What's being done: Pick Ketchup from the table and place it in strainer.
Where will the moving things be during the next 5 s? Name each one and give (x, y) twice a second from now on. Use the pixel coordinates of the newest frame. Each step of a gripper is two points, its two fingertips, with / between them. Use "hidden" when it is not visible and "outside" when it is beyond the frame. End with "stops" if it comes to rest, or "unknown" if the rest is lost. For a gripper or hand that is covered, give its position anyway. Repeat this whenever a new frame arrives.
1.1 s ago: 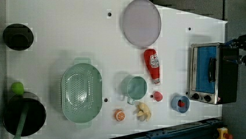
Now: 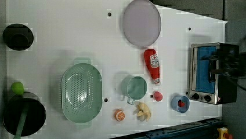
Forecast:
red plush ketchup bottle: (153, 65) (153, 65) (153, 65) (153, 65) (152, 65) (152, 64) (157, 64) (177, 64) (179, 68) (132, 84) (110, 87)
robot gripper: (201, 58)/(211, 71) (171, 64)/(176, 63) (163, 61)/(169, 61) (151, 65)/(160, 65) (149, 67)/(157, 67) (147, 69)/(155, 69) (150, 70)/(158, 70) (169, 69)/(178, 70) (167, 73)/(178, 75) (121, 88)/(132, 90) (110, 89)/(120, 90)

